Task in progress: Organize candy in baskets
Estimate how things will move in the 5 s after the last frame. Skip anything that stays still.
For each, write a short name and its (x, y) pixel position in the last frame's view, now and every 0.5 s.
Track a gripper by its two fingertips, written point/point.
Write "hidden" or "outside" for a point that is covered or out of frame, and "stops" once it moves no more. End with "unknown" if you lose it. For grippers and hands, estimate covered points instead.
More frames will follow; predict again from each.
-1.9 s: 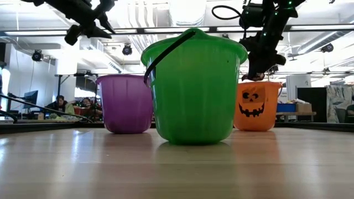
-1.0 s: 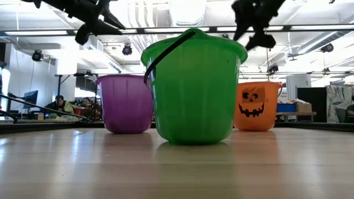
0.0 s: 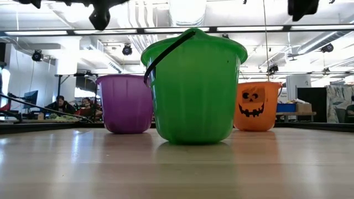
robot's right gripper: (297, 5)/(296, 20) (304, 9)/(296, 25) (325, 28)/(307, 48) outside outside outside outside outside outside/(298, 1) outside (201, 9)/(200, 12)

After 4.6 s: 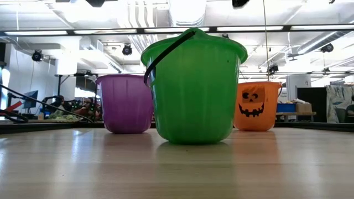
robot's left gripper: outside outside outside outside outside (89, 12)/(88, 8) (83, 25)/(82, 22) (85, 42)/(83, 39) (86, 53)/(84, 51) (87, 59)/(85, 56) (87, 63)/(85, 61)
robot's right gripper: outside (200, 10)/(199, 13) (198, 15)/(198, 20) (198, 16)/(198, 25) outside/(206, 2) outside (265, 1)/(260, 10) (280, 11)/(274, 19) (284, 23)/(277, 28) (277, 47)/(273, 54) (277, 54)/(273, 62)

